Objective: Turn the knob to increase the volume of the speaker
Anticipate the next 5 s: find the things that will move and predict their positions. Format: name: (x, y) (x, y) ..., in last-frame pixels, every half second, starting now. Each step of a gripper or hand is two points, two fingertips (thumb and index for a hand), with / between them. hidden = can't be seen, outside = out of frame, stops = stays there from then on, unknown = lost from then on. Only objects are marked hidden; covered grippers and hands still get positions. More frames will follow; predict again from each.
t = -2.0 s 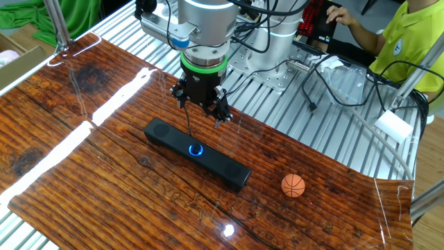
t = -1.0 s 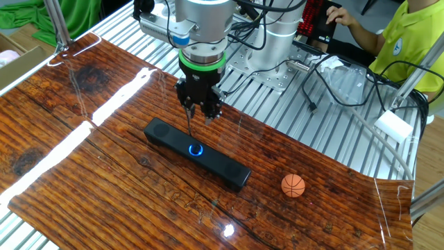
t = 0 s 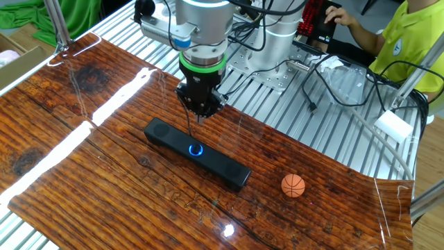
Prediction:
person's hand: (336, 19)/(325, 22) (336, 19)/(325, 22) (344, 33)/(334, 32) (356, 53)/(347, 47) outside outside outside outside outside outside outside
gripper: (202, 120)/(202, 120) (204, 125)/(204, 125) (204, 130)/(204, 130) (204, 136)/(204, 136) (201, 141)/(201, 141) (199, 146)/(199, 146) (197, 149)/(197, 149) (196, 149)/(196, 149) stops

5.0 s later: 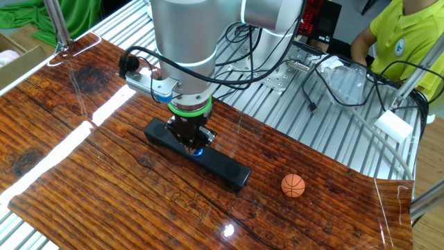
gripper: (194, 151)/(194, 151) (194, 151)/(194, 151) (196, 150)/(196, 150) (195, 149)/(195, 149) (194, 148)/(194, 148) (195, 148)/(195, 148) (196, 146)/(196, 146) (197, 145)/(197, 145) (198, 144)/(198, 144) (203, 147)/(193, 142) (205, 147)/(193, 142)

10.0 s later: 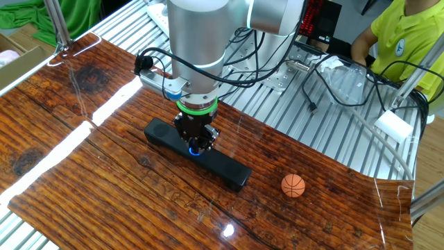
person's hand: outside outside outside outside (373, 67)/(365, 69) outside (393, 5)/(386, 9) (383, 3)/(377, 6) (382, 6)/(378, 9) (379, 12)/(377, 15) (379, 14)/(376, 18)

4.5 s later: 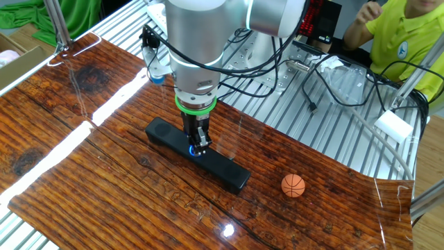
person's hand: (379, 12)/(377, 15) (379, 14)/(376, 18) (378, 17)/(375, 21) (377, 19)/(374, 22) (376, 20)/(373, 24) (376, 20)/(374, 24) (378, 22)/(375, 26) (379, 26)/(376, 30) (381, 31)/(378, 35) (383, 38)/(379, 41) (384, 40)/(379, 44)

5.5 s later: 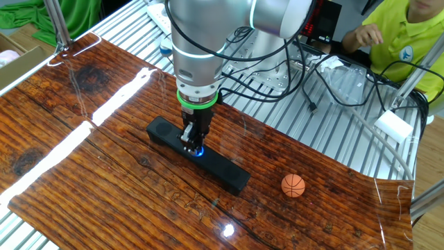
person's hand: (382, 40)/(377, 44) (381, 40)/(377, 44) (385, 24)/(381, 29) (383, 13)/(377, 17) (378, 8)/(372, 11) (378, 5)/(373, 8) (379, 4)/(373, 6) (379, 5)/(373, 7) (379, 5)/(373, 7) (378, 7)/(371, 10) (377, 9)/(370, 12)

